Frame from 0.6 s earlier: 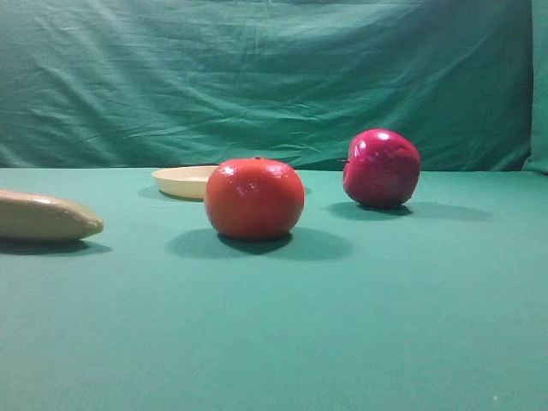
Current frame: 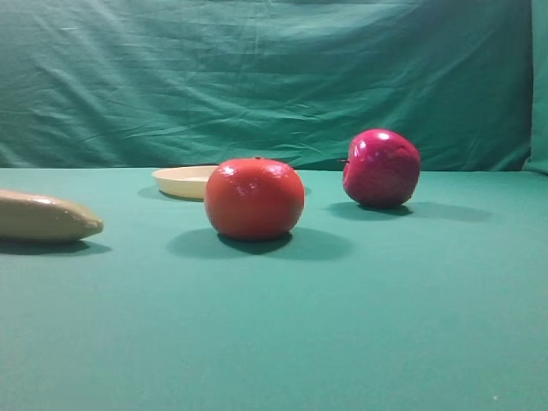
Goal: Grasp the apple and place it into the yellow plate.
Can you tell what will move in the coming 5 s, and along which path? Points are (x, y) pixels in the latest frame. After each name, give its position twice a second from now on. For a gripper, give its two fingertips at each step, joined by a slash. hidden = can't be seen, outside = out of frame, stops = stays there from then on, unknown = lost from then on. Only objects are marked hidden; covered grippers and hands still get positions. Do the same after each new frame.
dark red apple: (382, 168) (382, 168) (382, 168) (382, 168) (382, 168) (382, 168) (382, 168) (382, 168) (380, 164) (348, 119) (258, 65)
black robot gripper: outside outside outside outside outside outside outside (350, 92)/(430, 99) (336, 168)/(415, 170) (314, 128)/(379, 129) (225, 74)/(287, 76)

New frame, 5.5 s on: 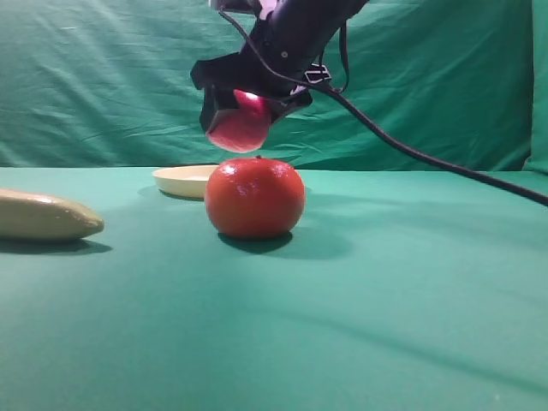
dark red apple: (239, 120) (226, 156) (213, 155) (201, 154) (200, 154) (212, 154) (207, 154) (206, 154) (213, 153) (203, 154) (206, 153)

